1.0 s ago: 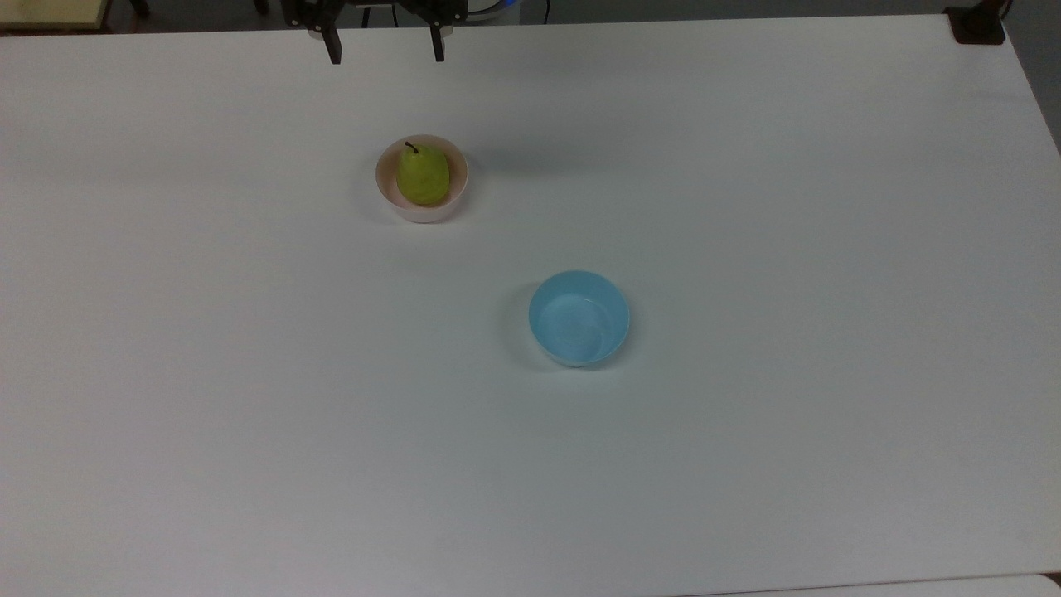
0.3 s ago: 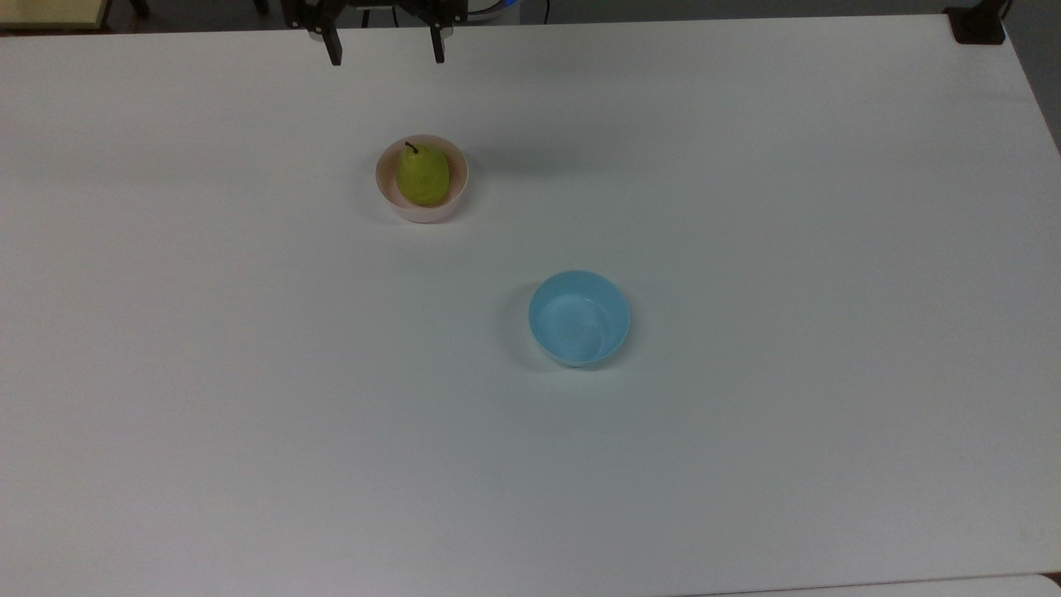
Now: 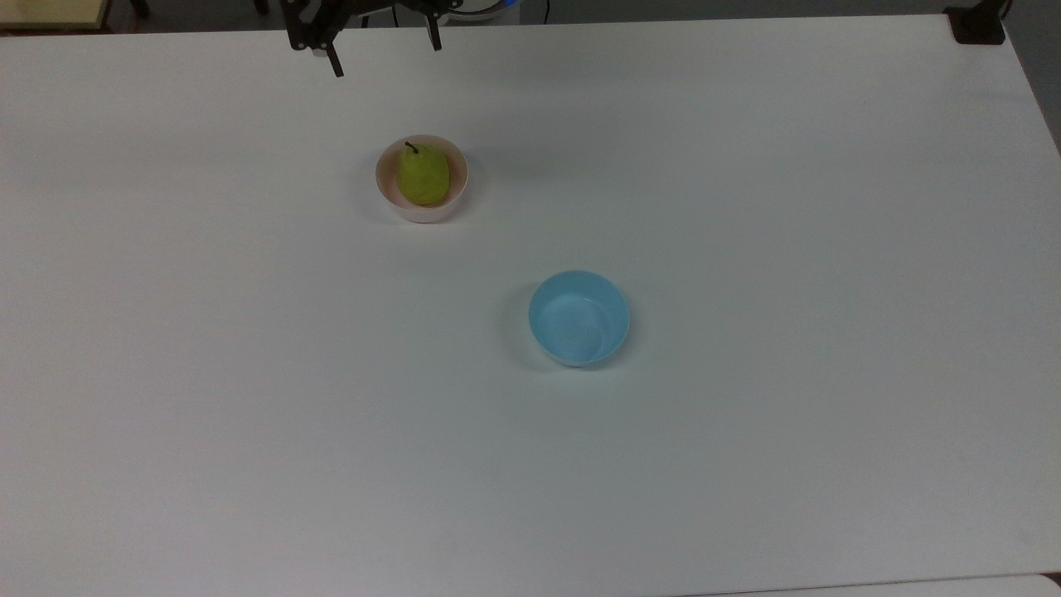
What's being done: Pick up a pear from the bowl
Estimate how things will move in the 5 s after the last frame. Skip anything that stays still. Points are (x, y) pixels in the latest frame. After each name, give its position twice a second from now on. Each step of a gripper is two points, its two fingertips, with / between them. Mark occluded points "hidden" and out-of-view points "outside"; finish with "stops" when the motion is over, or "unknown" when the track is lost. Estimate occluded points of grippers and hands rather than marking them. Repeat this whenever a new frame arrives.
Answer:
green pear: (423, 174) (423, 174) (423, 174) (423, 174) (426, 173) (421, 169) (402, 145) (340, 151) (258, 211) (215, 253) (207, 272)
gripper: (340, 70)/(427, 45) (329, 98)/(403, 65) (355, 150)/(426, 127) (393, 173)/(459, 152) (407, 183)/(450, 170) (403, 181)/(443, 169) (385, 155)/(430, 144) (315, 147)/(367, 141) (232, 216)/(283, 213) (185, 258)/(233, 256) (183, 279)/(229, 277)

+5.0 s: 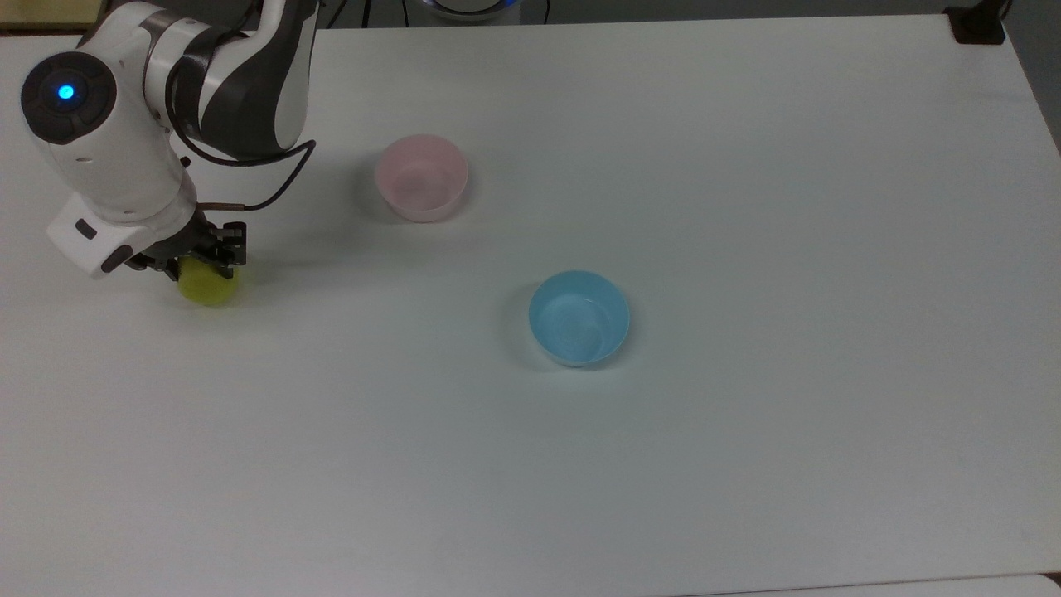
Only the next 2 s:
gripper: (183, 279)/(229, 277) (172, 279)/(241, 276) (145, 243)/(228, 241) (210, 84)/(305, 83) (343, 36)/(437, 25)

